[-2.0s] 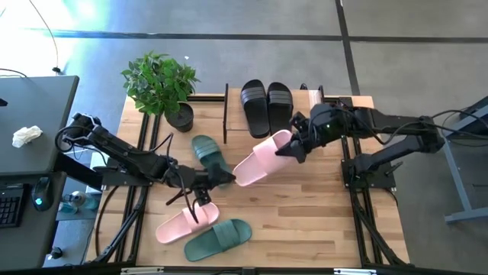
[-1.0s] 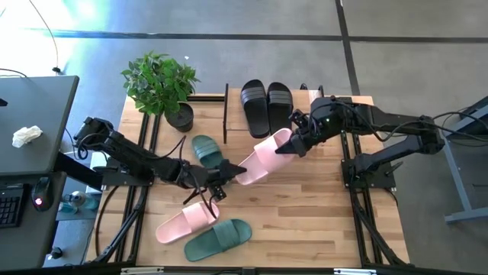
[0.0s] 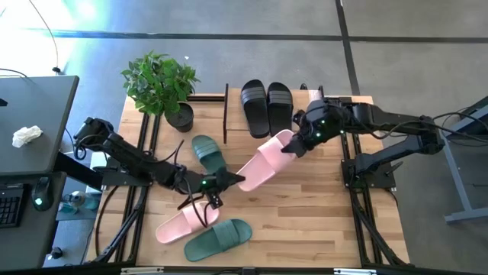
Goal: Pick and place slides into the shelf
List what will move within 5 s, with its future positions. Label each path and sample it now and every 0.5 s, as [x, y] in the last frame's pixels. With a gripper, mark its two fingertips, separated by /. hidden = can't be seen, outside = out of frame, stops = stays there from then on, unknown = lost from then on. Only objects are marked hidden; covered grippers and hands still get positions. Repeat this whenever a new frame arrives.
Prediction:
pink slide sandal: [266, 160] [264, 160] [270, 171] [282, 171] [290, 163] [295, 154] [298, 146] [300, 140] [300, 140] [302, 144] [302, 147]
robot's left gripper: [245, 178]/[245, 179] [243, 179]/[243, 180] [249, 187]/[248, 188] [271, 188]/[270, 189] [283, 176]/[282, 177] [289, 168]/[288, 169] [289, 163]/[289, 164] [292, 157]/[291, 159] [290, 160]/[290, 161] [295, 163]/[292, 167] [294, 162]/[290, 171]
robot's right gripper: [283, 152]/[283, 152] [294, 146]/[298, 143] [309, 140]/[312, 136] [322, 150]/[325, 146] [325, 171]/[326, 167] [309, 186]/[309, 185] [280, 168]/[279, 168] [299, 123]/[299, 123] [297, 138]/[297, 138] [301, 140]/[301, 140] [303, 142]/[303, 142]

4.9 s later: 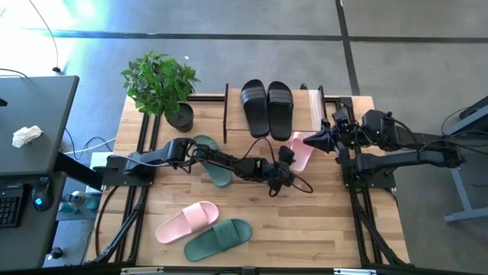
pink slide sandal: [302, 147] [301, 150] [301, 150] [301, 150] [301, 150] [302, 150] [302, 144] [303, 135] stops
robot's left gripper: [294, 161]/[291, 170] [291, 167]/[285, 179] [286, 185]/[279, 196] [265, 195]/[262, 198] [261, 201]/[260, 202] [259, 213]/[259, 213] [261, 215]/[261, 215] [261, 215]/[260, 215] [262, 213]/[262, 213] [230, 197]/[230, 198] [207, 196]/[207, 196]
robot's right gripper: [303, 141]/[303, 141] [308, 146]/[308, 146] [317, 163]/[317, 163] [312, 175]/[312, 175] [301, 180]/[301, 180] [294, 179]/[294, 179] [299, 169]/[299, 169] [302, 158]/[302, 158] [301, 161]/[301, 161] [295, 168]/[295, 168] [295, 161]/[295, 161]

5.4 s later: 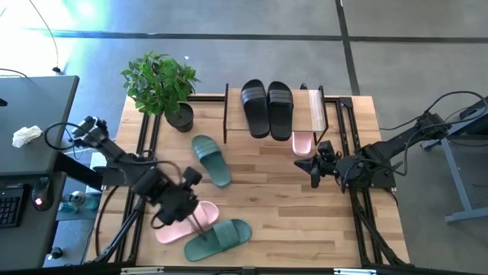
pink slide sandal: [188, 222] [188, 222] [188, 222] [196, 213] [205, 204] [220, 194] [253, 184] [261, 174] [262, 172] [266, 177] [269, 181]
robot's left gripper: [194, 197]/[193, 198] [183, 216]/[183, 217] [192, 211]/[183, 221] [197, 206]/[191, 213] [197, 207]/[197, 207] [225, 180]/[225, 180] [256, 169]/[256, 169] [263, 158]/[263, 158] [266, 159]/[266, 159] [272, 166]/[271, 170] [268, 166]/[265, 178]
robot's right gripper: [294, 163]/[294, 163] [294, 164]/[294, 164] [294, 163]/[294, 163] [292, 165]/[292, 165] [291, 165]/[291, 165] [289, 171]/[289, 171] [303, 198]/[303, 198] [300, 192]/[300, 192] [289, 193]/[289, 193] [284, 194]/[284, 194] [284, 195]/[284, 195]

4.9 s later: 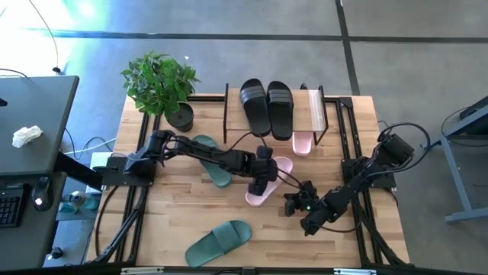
pink slide sandal: [269, 181] [269, 181] [268, 178] [268, 177] [270, 177] [272, 175] [275, 173] [275, 173] [275, 172] [275, 172] [278, 169]
robot's left gripper: [270, 167]/[268, 178] [244, 172]/[239, 183] [241, 196]/[239, 201] [249, 190]/[248, 192] [257, 189]/[257, 191] [259, 176]/[259, 177] [259, 183]/[259, 183] [253, 198]/[253, 198] [258, 197]/[257, 198] [262, 196]/[262, 198] [257, 197]/[257, 197]
robot's right gripper: [284, 195]/[284, 195] [283, 187]/[283, 187] [282, 177]/[282, 177] [281, 172]/[281, 172] [286, 194]/[286, 194] [288, 212]/[288, 212] [282, 215]/[282, 208] [273, 209]/[274, 201] [271, 203]/[272, 195] [271, 203]/[272, 195] [275, 199]/[276, 195]

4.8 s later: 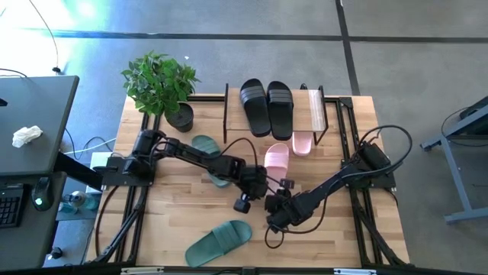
pink slide sandal: [275, 171] [283, 165] [281, 157] [280, 149] [278, 141] [278, 136] [278, 133] [281, 130] stops
robot's left gripper: [260, 198]/[259, 199] [249, 192]/[249, 192] [245, 183]/[245, 183] stops
robot's right gripper: [275, 201]/[276, 195] [278, 193]/[278, 192] [277, 184]/[277, 184] [270, 178]/[270, 178] [276, 165]/[276, 165] [276, 159]/[276, 159] [276, 156]/[276, 156] [283, 152]/[283, 152] [285, 153]/[285, 153] [286, 156]/[287, 150] [288, 158]/[291, 151]

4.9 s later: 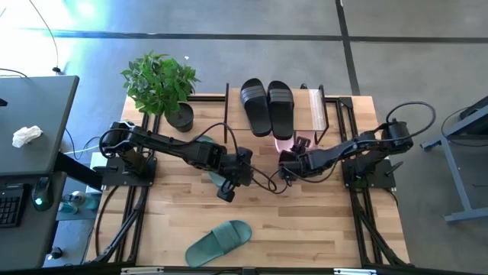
robot's left gripper: [247, 180]/[247, 181] [245, 188]/[245, 188] [254, 188]/[254, 188] [251, 183]/[251, 183] [249, 183]/[249, 184] [247, 183]/[247, 183] [247, 183]/[247, 183] [246, 183]/[246, 183] [237, 198]/[237, 199] [211, 212]/[211, 212] [202, 165]/[202, 165]
robot's right gripper: [288, 157]/[290, 150] [295, 169]/[298, 162] [294, 181]/[295, 180] [283, 164]/[283, 164] [272, 155]/[272, 155] [273, 148]/[273, 148] [277, 145]/[277, 145] [275, 147]/[275, 147] [270, 164]/[270, 164] [271, 178]/[271, 178] [272, 176]/[272, 176]

